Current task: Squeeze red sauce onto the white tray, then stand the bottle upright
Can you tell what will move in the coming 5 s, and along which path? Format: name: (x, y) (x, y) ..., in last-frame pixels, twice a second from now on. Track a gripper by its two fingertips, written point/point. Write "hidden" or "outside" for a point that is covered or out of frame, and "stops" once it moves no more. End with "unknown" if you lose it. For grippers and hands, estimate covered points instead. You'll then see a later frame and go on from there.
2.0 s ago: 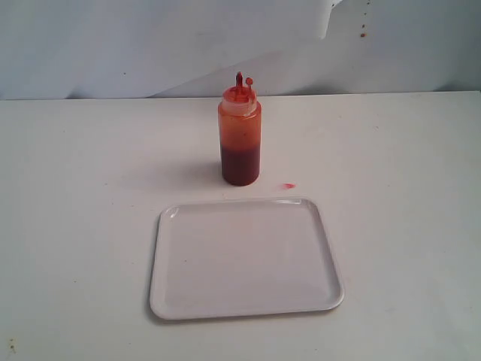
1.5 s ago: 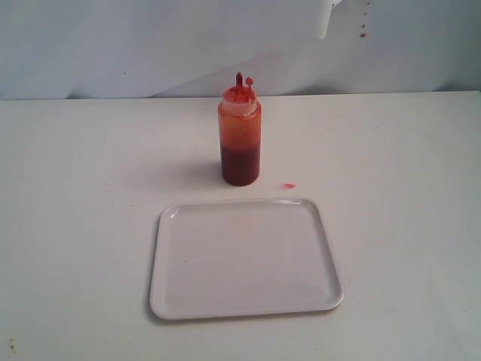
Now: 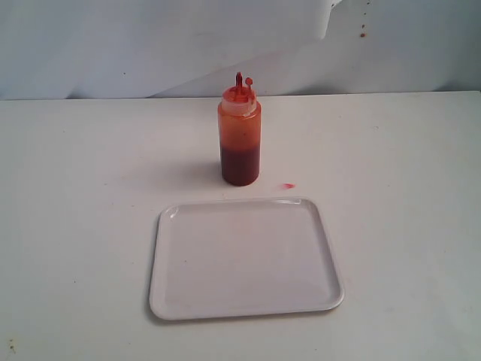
robot's left gripper: outside outside outside (131, 76)/(131, 76) (149, 92)/(149, 92) (156, 106)/(156, 106) (130, 115)/(171, 143) (132, 132)/(181, 159) (161, 138)/(200, 172) (182, 146)/(213, 180) (194, 142)/(225, 177)

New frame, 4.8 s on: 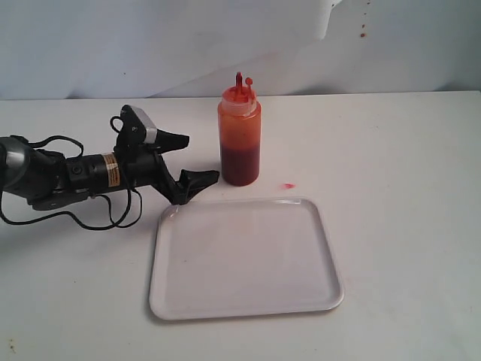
red sauce squeeze bottle: (240, 137) (240, 137) (240, 137) (240, 137) (240, 137) (240, 137) (240, 137) (238, 134) (235, 133) (205, 121) (154, 94)
robot's left gripper: (188, 142)/(218, 176) (203, 137)/(234, 173) (226, 142)/(254, 179) (231, 142)/(261, 176) (234, 148)/(264, 178) (233, 145)/(264, 173) (234, 146)/(262, 171) (238, 149)/(259, 168) (241, 148)/(259, 171) (216, 132)/(228, 157) (180, 113)/(192, 146)

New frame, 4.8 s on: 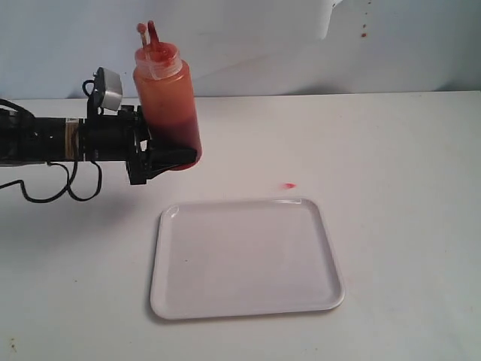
red sauce squeeze bottle: (168, 106) (135, 89) (106, 116) (93, 118) (83, 119) stops
robot's left gripper: (187, 125)/(199, 151) (169, 103)/(182, 145) (128, 144)/(148, 193) (113, 147)/(137, 196) (102, 144)/(130, 190) (108, 144)/(135, 190) (108, 144)/(135, 190) (116, 150)/(139, 198) (117, 148)/(140, 196) (115, 147)/(139, 195) (111, 145)/(136, 192)

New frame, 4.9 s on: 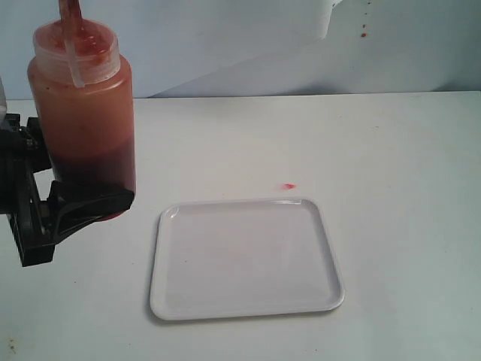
red sauce squeeze bottle: (83, 117) (83, 117) (83, 108) (76, 82) (96, 89) (128, 111) (127, 111) (133, 132) (144, 154) (146, 165) (148, 175)
robot's left gripper: (111, 145)/(136, 192) (106, 142)/(133, 188) (106, 139)/(131, 190) (81, 91)/(112, 149) (89, 66)/(121, 130) (114, 86)/(134, 144) (106, 80)/(123, 139) (92, 91)/(104, 148) (114, 115)/(111, 172) (129, 125)/(117, 181) (121, 125)/(109, 181)
robot's right gripper: outside outside outside (352, 41)/(352, 41) (313, 68)/(313, 68) (290, 112)/(290, 112) (295, 122)/(295, 122) (295, 122)/(295, 122) (295, 123)/(295, 123) (273, 134)/(273, 134) (237, 154)/(268, 117)

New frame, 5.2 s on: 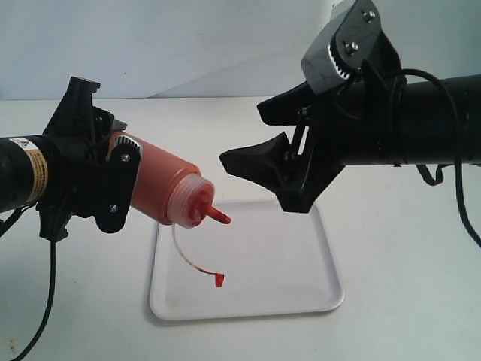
red sauce squeeze bottle: (149, 179) (153, 178) (160, 173) (161, 169) (161, 169) (161, 169) (161, 169) (160, 168) (160, 165) stops
robot's right gripper: (223, 164)/(258, 117) (218, 150)/(256, 107) (219, 140)/(259, 101) (221, 172)/(268, 104) (228, 195)/(265, 120) (218, 215)/(240, 136) (161, 221)/(179, 141) (160, 205)/(179, 135) (165, 193)/(179, 144) (157, 190)/(187, 119) (150, 179)/(186, 105)

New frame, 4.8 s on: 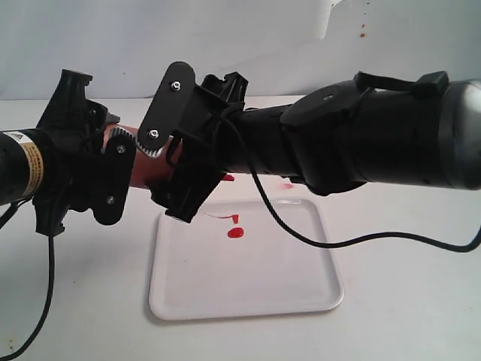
red sauce squeeze bottle: (158, 160) (158, 166) (152, 169) (157, 172) (159, 169) (159, 168) stops
robot's left gripper: (115, 121)/(104, 177) (115, 124)/(103, 179) (109, 127)/(96, 182) (116, 128)/(103, 182) (117, 127)/(104, 182) (116, 125)/(104, 180) stops
robot's right gripper: (154, 183)/(188, 110) (144, 200)/(179, 129) (146, 213)/(178, 144) (161, 206)/(182, 158) (161, 201)/(182, 152) (162, 198)/(183, 150) (166, 194)/(200, 133) (160, 192)/(200, 136) (159, 191)/(205, 135) (157, 187)/(205, 130) (156, 200)/(207, 142)

